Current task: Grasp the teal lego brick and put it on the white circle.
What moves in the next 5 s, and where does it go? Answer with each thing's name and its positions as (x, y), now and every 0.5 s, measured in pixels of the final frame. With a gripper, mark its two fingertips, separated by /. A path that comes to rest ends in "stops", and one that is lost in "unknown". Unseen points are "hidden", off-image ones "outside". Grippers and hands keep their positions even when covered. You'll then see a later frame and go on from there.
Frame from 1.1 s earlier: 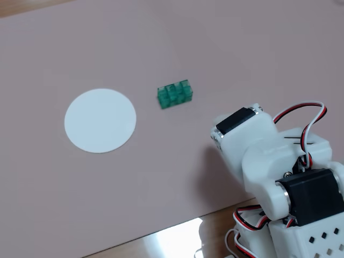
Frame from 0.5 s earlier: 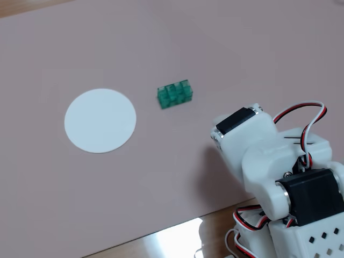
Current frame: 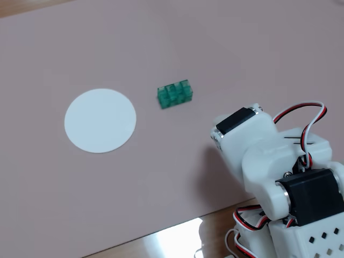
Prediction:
teal lego brick: (175, 94) (175, 94) (175, 94) (175, 94) (175, 94) (176, 95) (176, 93) (144, 68) (96, 94) (98, 118) (97, 120)
gripper: (221, 129)/(221, 129) (221, 129)/(221, 129) (214, 126)/(214, 126) (204, 88)/(204, 88) (184, 72)/(178, 57) (187, 106)/(167, 77) (187, 105)/(182, 98) (151, 63)/(145, 54) (105, 103)/(98, 97) (113, 126)/(105, 120) (95, 97)/(70, 76)

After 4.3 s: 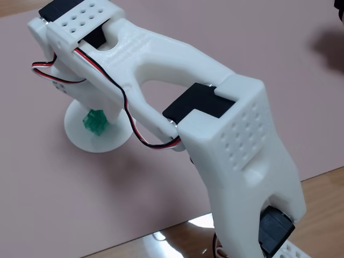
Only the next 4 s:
gripper: (111, 120)/(104, 115) (109, 123)/(89, 109) (91, 62)/(87, 58) (185, 20)/(185, 20) (205, 96)/(205, 96) (207, 120)/(207, 120) (208, 125)/(208, 125) stops

